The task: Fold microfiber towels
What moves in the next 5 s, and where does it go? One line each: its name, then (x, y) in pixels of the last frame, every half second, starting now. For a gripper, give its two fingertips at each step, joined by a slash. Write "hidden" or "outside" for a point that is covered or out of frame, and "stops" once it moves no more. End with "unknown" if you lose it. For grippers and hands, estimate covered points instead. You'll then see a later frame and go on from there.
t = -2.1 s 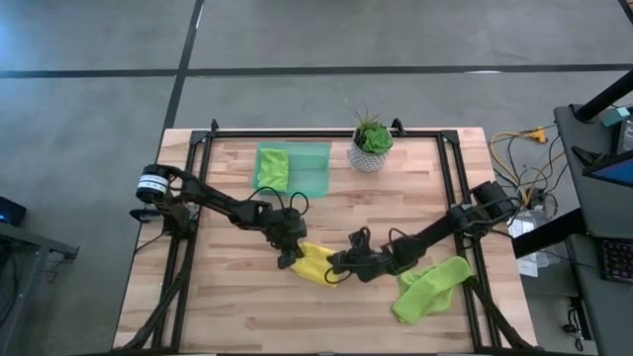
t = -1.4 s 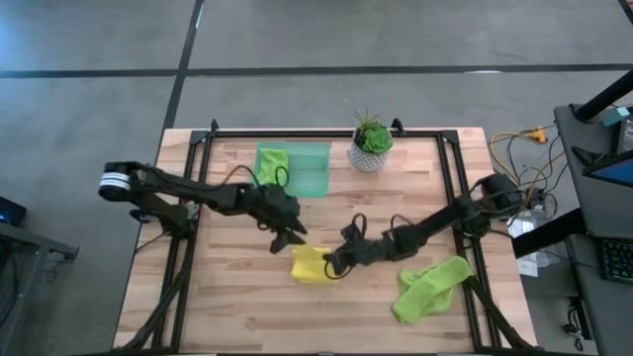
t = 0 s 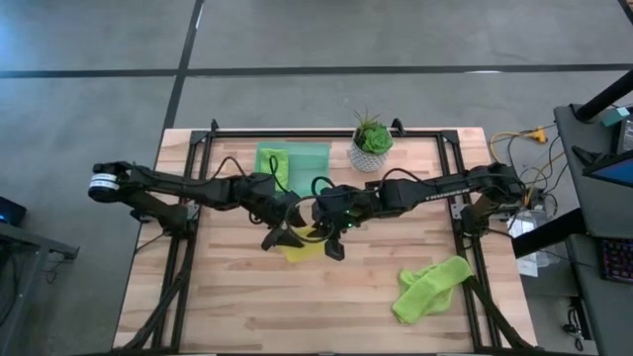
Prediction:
yellow microfiber towel: (302, 243) (304, 243) (306, 223) (301, 200) (296, 186) (296, 187) (298, 185) (300, 180) (302, 175) (294, 169) (284, 170)
robot's left gripper: (310, 233)/(304, 246) (309, 248)/(308, 250) (308, 239)/(308, 239) (303, 190)/(303, 190) (305, 186)/(305, 187) (302, 192)/(302, 192) (307, 186)/(307, 186) (307, 184)/(306, 188) (285, 170)/(285, 184) (280, 164)/(282, 177) (272, 145)/(277, 158)
robot's right gripper: (308, 235)/(308, 234) (305, 234)/(305, 233) (313, 199)/(316, 191) (327, 186)/(332, 172) (313, 186)/(318, 172) (308, 184)/(311, 167) (301, 185)/(303, 174) (306, 169)/(306, 169) (306, 167)/(306, 167) (296, 159)/(296, 159) (274, 158)/(274, 158)

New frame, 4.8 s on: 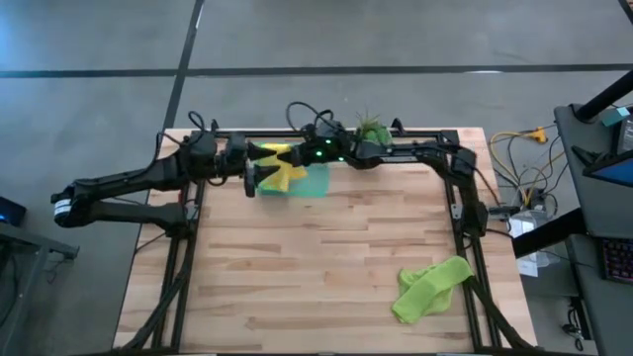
yellow microfiber towel: (282, 167) (287, 174) (289, 169) (273, 176) (271, 185) (274, 195) (277, 204) (286, 205) (297, 203) (304, 192) (306, 177)
robot's left gripper: (277, 154)/(281, 166) (265, 139)/(270, 151) (265, 142)/(270, 154) (250, 140)/(257, 152) (250, 173)/(250, 188) (269, 188)/(265, 199) (268, 201)/(264, 206) (271, 194)/(271, 194) (285, 198)/(285, 198) (303, 181)/(303, 181) (302, 165)/(302, 165)
robot's right gripper: (280, 157)/(280, 157) (285, 161)/(285, 161) (293, 161)/(293, 161) (269, 165)/(269, 165) (267, 182)/(267, 182) (268, 194)/(268, 194) (273, 195)/(273, 194) (276, 194)/(276, 194) (300, 192)/(301, 185) (335, 196)/(339, 187) (355, 203)/(360, 197)

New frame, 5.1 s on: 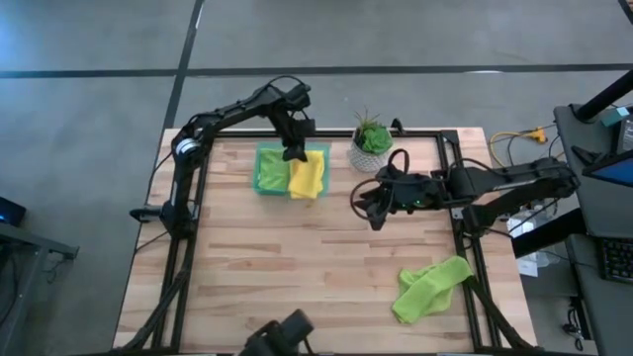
robot's left gripper: (305, 162)/(305, 162) (308, 164)/(308, 164) (313, 157)/(313, 158) (312, 149)/(313, 157) (311, 153)/(311, 157) (305, 171)/(305, 171) (306, 144)/(306, 144) (293, 180)/(293, 180) (287, 226)/(287, 226) (298, 226)/(298, 227) (304, 228)/(304, 228)
robot's right gripper: (355, 203)/(360, 197) (355, 202)/(360, 195) (355, 202)/(360, 196) (355, 202)/(360, 196) (353, 201)/(357, 195) (351, 205)/(355, 199) (351, 205)/(355, 198) (352, 237)/(351, 229) (403, 282)/(402, 272) (412, 275)/(408, 266) (403, 276)/(400, 267)

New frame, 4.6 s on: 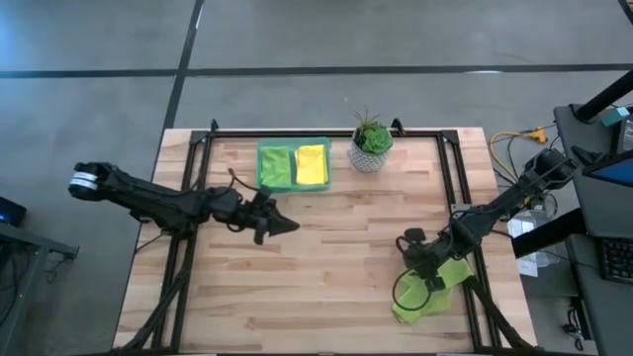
green microfiber towel: (428, 289) (422, 282) (416, 276) (344, 240) (334, 243) (329, 233) (330, 224) (326, 225) (321, 226) (330, 256) (344, 294)
robot's left gripper: (299, 227)/(299, 227) (304, 228)/(304, 228) (304, 224)/(304, 224) (313, 214)/(312, 214) (317, 195)/(313, 209) (315, 198)/(314, 210) (305, 213)/(307, 224) (295, 223)/(295, 224) (283, 219)/(283, 219) (288, 310)/(288, 310) (308, 261)/(308, 261)
robot's right gripper: (409, 275)/(406, 266) (403, 277)/(400, 268) (394, 264)/(393, 264) (347, 220)/(347, 220) (326, 212)/(326, 212) (325, 191)/(325, 191) (328, 186)/(328, 186) (337, 183)/(337, 183) (372, 208)/(372, 208) (410, 305)/(410, 305) (391, 259)/(391, 259)

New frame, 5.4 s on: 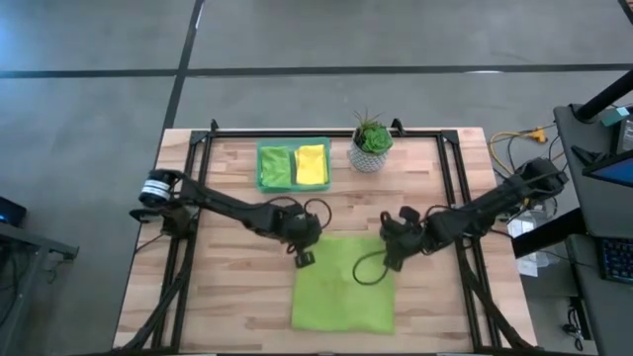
green microfiber towel: (345, 284) (339, 257) stops
robot's left gripper: (311, 240)/(311, 240) (309, 213)/(309, 214) (295, 218)/(299, 227) (278, 299)/(274, 309) (284, 288)/(282, 298) (285, 287)/(281, 296) (285, 289)/(281, 298) (285, 289)/(282, 299) (287, 291)/(284, 300) (284, 289)/(281, 299) (278, 296)/(278, 298)
robot's right gripper: (384, 240)/(384, 240) (384, 218)/(385, 217) (379, 228)/(381, 220) (391, 293)/(390, 285) (382, 329)/(380, 318) (382, 315)/(380, 303) (380, 313)/(379, 305) (376, 310)/(375, 301) (374, 307)/(374, 306) stops

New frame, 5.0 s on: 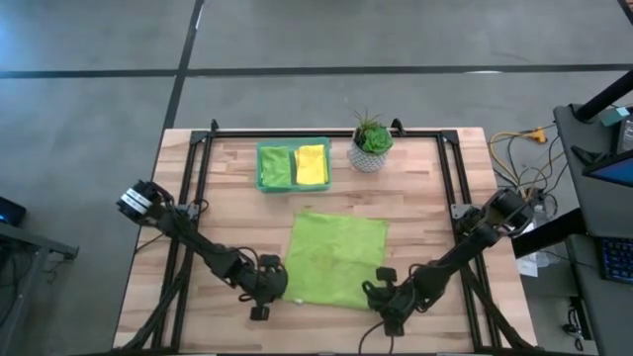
green microfiber towel: (335, 260) (337, 265) stops
robot's left gripper: (278, 296)/(278, 298) (277, 296)/(277, 296) (284, 304)/(282, 311) (291, 300)/(288, 314) (285, 308)/(285, 308) (290, 305)/(287, 315) (292, 307)/(290, 316) (286, 299)/(285, 299) (291, 315)/(291, 315) (293, 301)/(291, 314) (294, 310)/(292, 321)

